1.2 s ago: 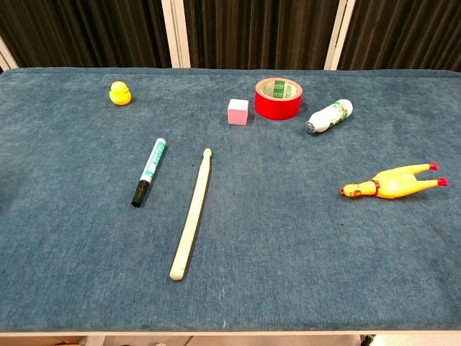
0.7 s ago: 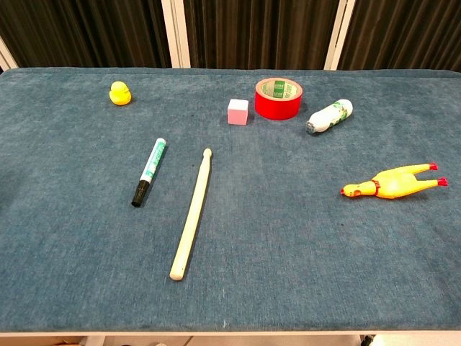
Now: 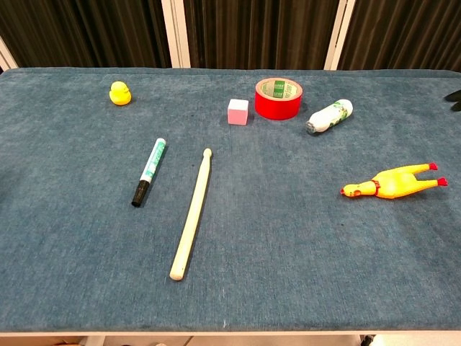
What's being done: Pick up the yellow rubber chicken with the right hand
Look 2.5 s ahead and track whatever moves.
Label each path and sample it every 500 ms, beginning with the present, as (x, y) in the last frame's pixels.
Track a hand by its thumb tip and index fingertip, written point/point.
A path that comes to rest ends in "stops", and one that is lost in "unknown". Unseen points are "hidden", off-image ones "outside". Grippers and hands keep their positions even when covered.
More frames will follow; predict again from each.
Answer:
yellow rubber chicken: (395, 183) (395, 183) (395, 183) (400, 175) (399, 113) (402, 30)
right robot hand: (460, 159)/(444, 98) (416, 184)/(382, 128) (394, 202)/(366, 162) (392, 184)/(391, 164) (383, 114)/(401, 99) (383, 24)/(402, 12)

